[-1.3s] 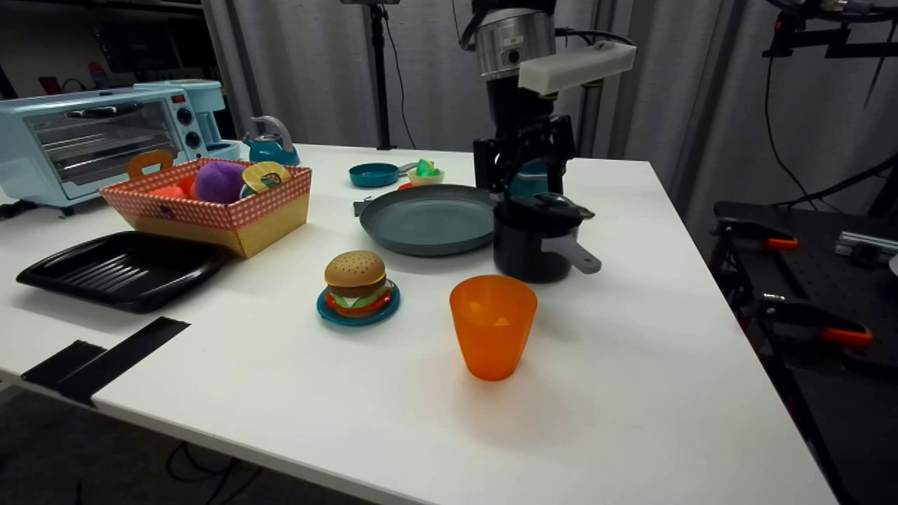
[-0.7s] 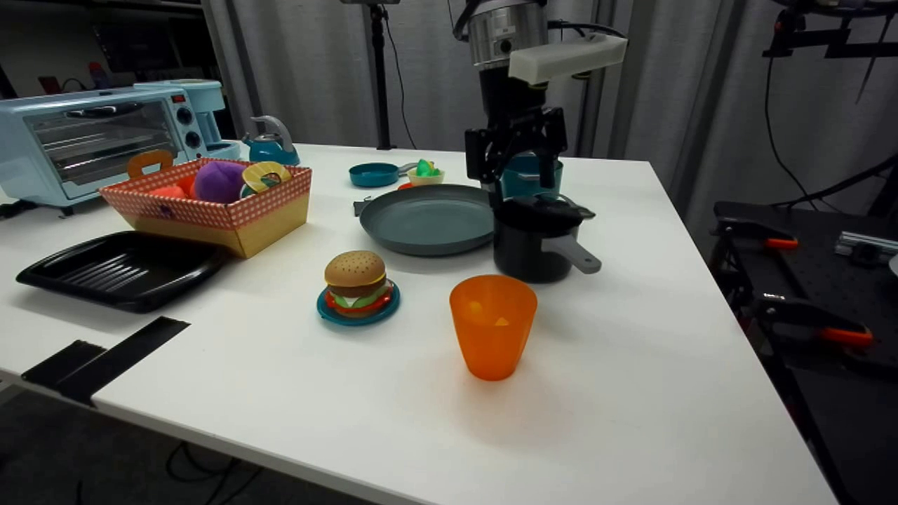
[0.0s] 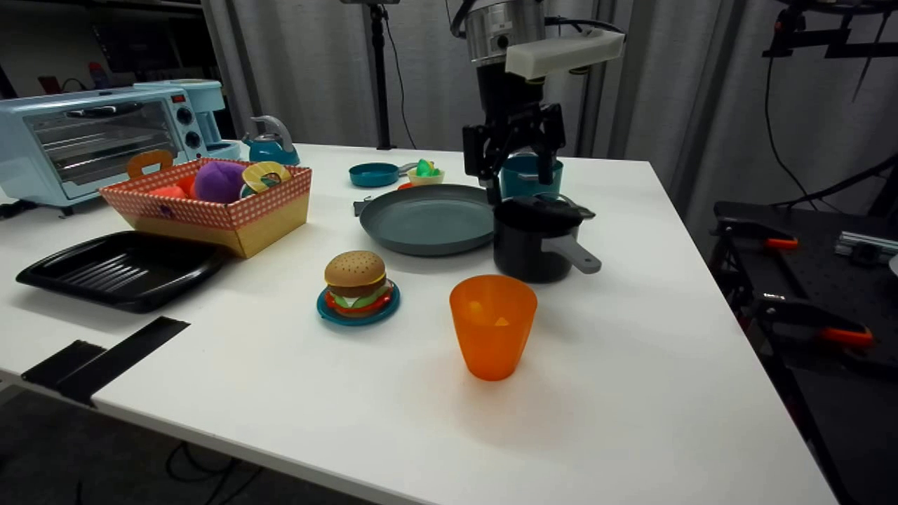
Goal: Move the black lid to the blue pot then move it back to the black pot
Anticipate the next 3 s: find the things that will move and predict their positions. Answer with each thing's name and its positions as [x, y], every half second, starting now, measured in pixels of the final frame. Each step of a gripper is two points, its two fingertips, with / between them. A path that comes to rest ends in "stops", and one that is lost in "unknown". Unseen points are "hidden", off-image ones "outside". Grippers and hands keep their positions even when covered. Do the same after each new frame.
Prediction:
gripper: [544, 186]/[498, 206] [520, 139]/[470, 154] [518, 100]/[476, 100] [560, 80]/[526, 78] [610, 53]/[585, 49] [649, 24]/[632, 21] [654, 23]/[637, 20]

